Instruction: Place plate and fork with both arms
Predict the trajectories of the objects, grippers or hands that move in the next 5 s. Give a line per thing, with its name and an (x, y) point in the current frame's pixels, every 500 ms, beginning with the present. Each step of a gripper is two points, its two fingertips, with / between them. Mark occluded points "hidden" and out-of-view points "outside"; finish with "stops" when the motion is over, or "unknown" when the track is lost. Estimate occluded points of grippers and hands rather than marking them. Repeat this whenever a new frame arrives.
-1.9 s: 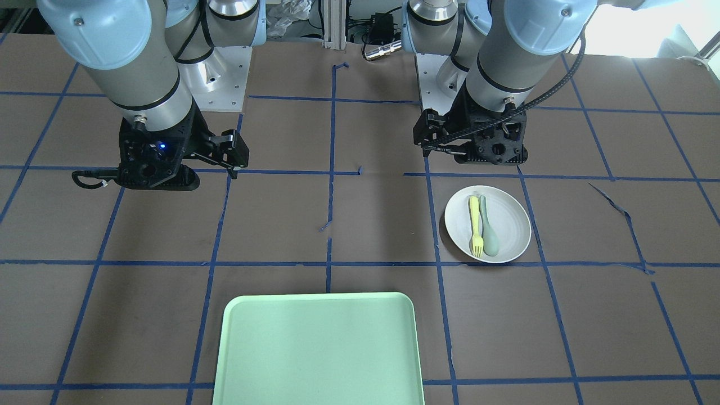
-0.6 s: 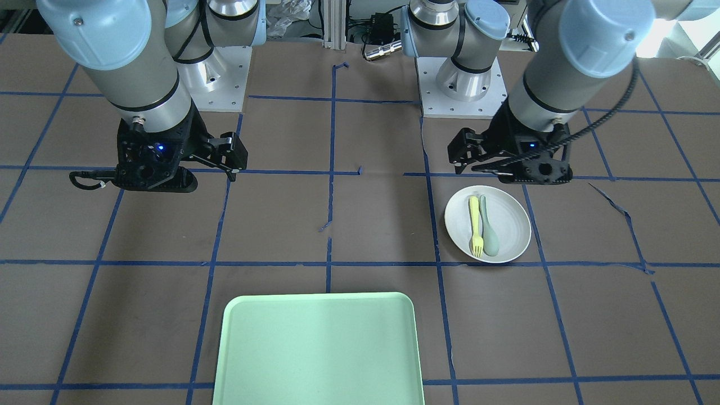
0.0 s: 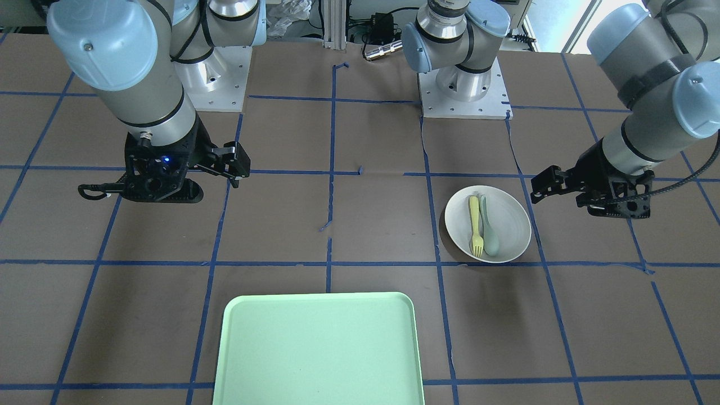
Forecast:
white round plate: (487, 224) (487, 224) (487, 224) (487, 224) (491, 233) (495, 242) (449, 284) (385, 338) (338, 357) (324, 360) (322, 360)
yellow plastic fork: (476, 226) (476, 226) (476, 226) (476, 226) (478, 235) (481, 245) (435, 288) (372, 343) (327, 362) (313, 365) (312, 365)
pale green spoon: (488, 227) (488, 227) (488, 227) (488, 227) (492, 235) (495, 244) (450, 283) (387, 334) (341, 355) (328, 359) (327, 358)
robot's left gripper: (573, 201)/(532, 199) (567, 209)/(535, 204) (542, 211)/(518, 206) (533, 218)/(513, 214) (524, 220)/(521, 220) (533, 233)/(531, 233) (508, 262)/(506, 262) (431, 315)/(429, 316) (377, 343)/(375, 344) (366, 345)/(364, 345) (372, 341)/(357, 345)
robot's right gripper: (235, 184)/(180, 182) (237, 191)/(184, 189) (238, 190)/(185, 189) (239, 190)/(187, 189) (236, 194)/(184, 192) (235, 195)/(183, 193) (235, 194)/(183, 192) (237, 194)/(186, 193) (237, 193)/(186, 192) (237, 194)/(186, 192) (236, 202)/(185, 201)

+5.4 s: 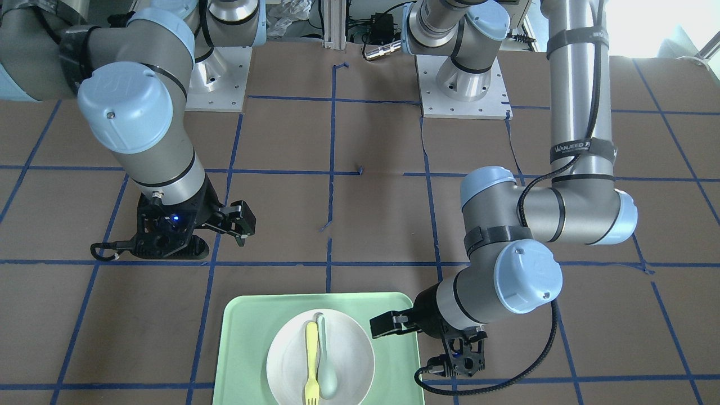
yellow plastic fork: (312, 364) (312, 364) (312, 364) (312, 364) (312, 365) (311, 365) (311, 366) (311, 367) (313, 368) (289, 368) (264, 368)
robot's left gripper: (412, 328)/(373, 334) (476, 278)/(429, 274) (489, 242)/(441, 236) (485, 234)/(438, 229) (483, 235)/(437, 229) (485, 233)/(439, 228) (493, 235)/(448, 229) (496, 235)/(450, 229) (500, 235)/(454, 229) stops
robot's right gripper: (241, 241)/(188, 241) (271, 301)/(223, 305) (296, 335)/(268, 339) (301, 349)/(283, 352) (309, 349)/(292, 352) (317, 352)/(298, 356) (318, 353)/(298, 356) (315, 353)/(304, 355) (317, 352)/(305, 354) (313, 352)/(308, 353) (276, 359)/(271, 359)

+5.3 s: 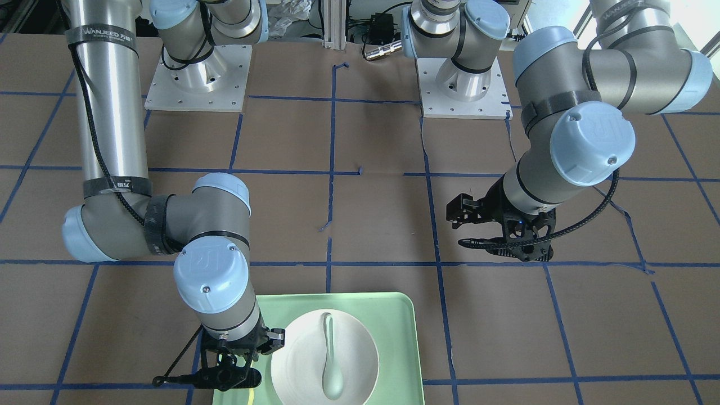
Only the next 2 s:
robot's left gripper: (502, 230)/(456, 225) (502, 230)/(455, 224) (506, 228)/(458, 222) (519, 216)/(469, 214) (520, 205)/(469, 207)
robot's right gripper: (256, 356)/(251, 356) (262, 348)/(238, 348) (264, 326)/(213, 326) (238, 242)/(182, 240) (234, 181)/(175, 180)

